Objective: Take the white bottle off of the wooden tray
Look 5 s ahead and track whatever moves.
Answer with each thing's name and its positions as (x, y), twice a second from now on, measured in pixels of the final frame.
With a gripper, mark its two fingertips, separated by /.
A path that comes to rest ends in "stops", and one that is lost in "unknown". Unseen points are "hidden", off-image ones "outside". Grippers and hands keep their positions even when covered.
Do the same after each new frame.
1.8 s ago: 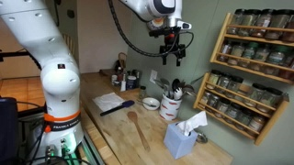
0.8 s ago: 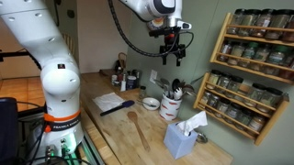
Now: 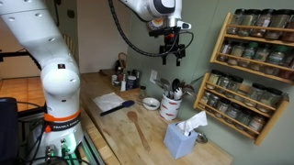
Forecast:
gripper: (179, 66)/(165, 65) (161, 65)/(148, 64) (134, 61)/(122, 59) (120, 56)/(108, 56) (117, 60)/(106, 60) (117, 60)/(106, 59) (112, 64)/(102, 63) (111, 66)/(103, 64) (114, 71)/(108, 68) (114, 74)/(109, 72) (116, 75)/(112, 73)

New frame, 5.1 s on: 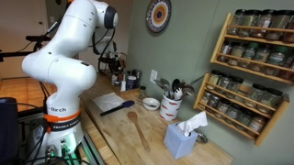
white bottle: (114, 80) (114, 80) (114, 80) (114, 80) (114, 80) (114, 76) (114, 69) (114, 62) (118, 67) (122, 72) (125, 75)
gripper: (117, 75)/(113, 73) (118, 76)/(114, 74) (118, 77)/(114, 75) (118, 77)/(114, 75) (117, 78)/(114, 76) (116, 77)/(113, 76) (117, 66)/(114, 64) (117, 58)/(113, 57) (122, 59)/(119, 58) (127, 66)/(125, 65) (128, 70)/(126, 69)

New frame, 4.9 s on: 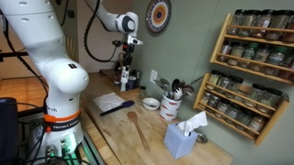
white bottle: (124, 75) (127, 76) (138, 87) (146, 97) (149, 104) (148, 114) (146, 121) stops
gripper: (128, 70)/(126, 69) (130, 71)/(128, 70) (144, 82)/(142, 80) (149, 94)/(147, 91) (152, 102)/(149, 98) (152, 111)/(148, 107) (150, 118)/(146, 113) (151, 119)/(147, 113) (153, 114)/(147, 106) (150, 96)/(143, 89) (149, 84)/(141, 78)

